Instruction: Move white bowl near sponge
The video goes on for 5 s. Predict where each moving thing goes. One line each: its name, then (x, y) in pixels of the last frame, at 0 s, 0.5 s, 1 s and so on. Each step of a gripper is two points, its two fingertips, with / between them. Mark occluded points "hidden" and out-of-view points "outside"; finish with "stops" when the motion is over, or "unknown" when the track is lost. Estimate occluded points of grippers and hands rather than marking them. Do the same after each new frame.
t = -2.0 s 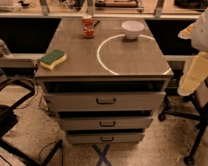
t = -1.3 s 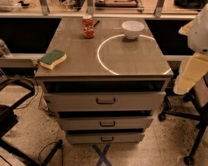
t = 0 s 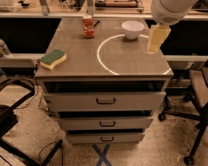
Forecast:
robot gripper: (151, 52)/(157, 14) (145, 48)/(149, 13) (137, 45)/(140, 13) (132, 43)/(135, 13) (134, 41)/(136, 13) (136, 39)/(137, 13) (134, 42)/(136, 16) (133, 45)/(135, 18) (132, 43)/(134, 22) (132, 38)/(133, 26) (131, 36)/(132, 27)

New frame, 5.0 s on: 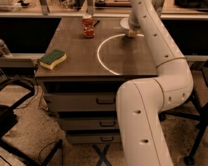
white bowl: (131, 27) (132, 27) (134, 24) (139, 16) (142, 10) (136, 10) (131, 10) (116, 33) (107, 38) (98, 43) (92, 47)
robot gripper: (131, 36)/(132, 27) (132, 35)/(133, 27) (135, 32)/(136, 24) (140, 25)/(141, 17) (145, 19)/(145, 10) (139, 21)/(140, 10) (133, 24)/(134, 11) (121, 47)/(120, 36) (114, 52)/(112, 41) (107, 57)/(104, 47) (102, 59)/(99, 50)

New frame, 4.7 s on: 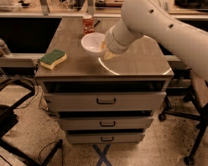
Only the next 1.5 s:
white bowl: (95, 45) (91, 48) (87, 51) (84, 53)
robot gripper: (104, 58)/(101, 49) (101, 59)/(98, 50) (98, 61)/(95, 51) (96, 61)/(92, 52)

